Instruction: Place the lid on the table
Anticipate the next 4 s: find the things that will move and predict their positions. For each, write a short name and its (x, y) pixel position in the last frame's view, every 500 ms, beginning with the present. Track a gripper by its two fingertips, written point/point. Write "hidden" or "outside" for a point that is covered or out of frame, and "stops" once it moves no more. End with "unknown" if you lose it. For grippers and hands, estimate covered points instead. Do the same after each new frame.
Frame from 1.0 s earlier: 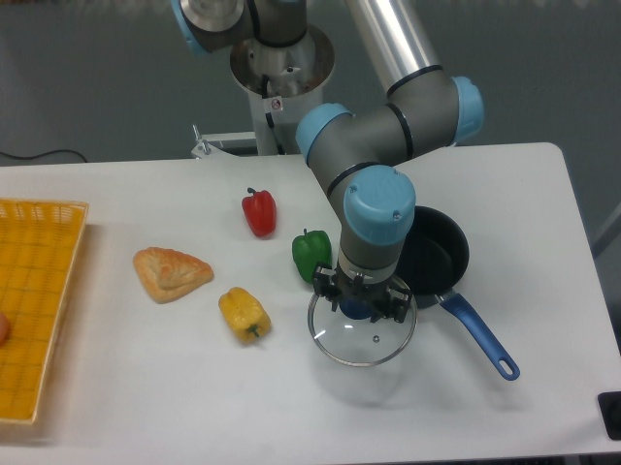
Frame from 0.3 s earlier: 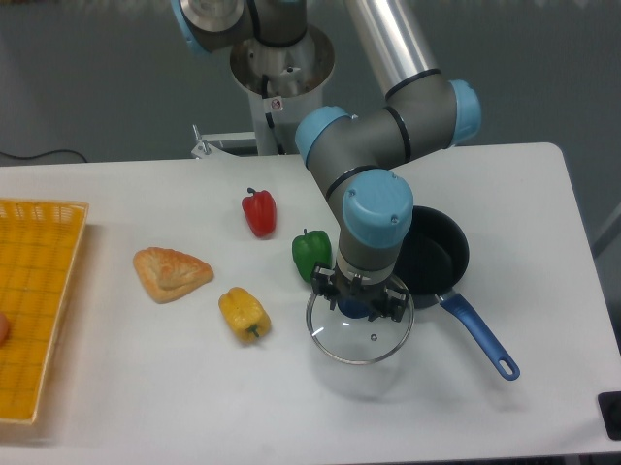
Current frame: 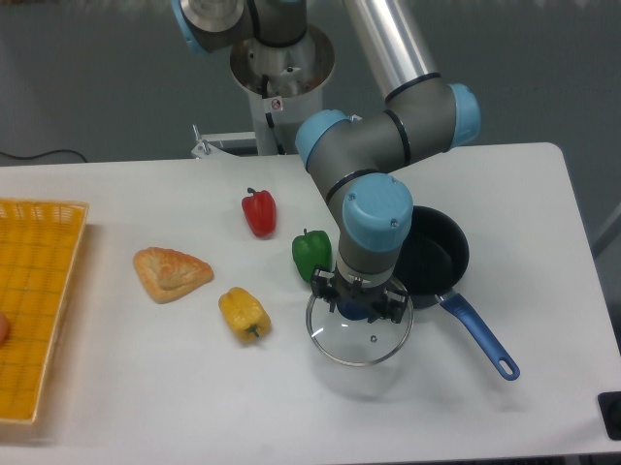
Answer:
glass lid with blue knob: (359, 321) (356, 332) (351, 337) (347, 340) (343, 343) (340, 345) (337, 348) stops
gripper: (371, 319)/(334, 307) (369, 331)/(332, 321) (363, 336)/(328, 325) (361, 338)/(326, 327) (358, 342)/(323, 331) (353, 345)/(319, 333) (352, 347)/(317, 335) (356, 347)/(319, 334) (362, 347)/(314, 330)

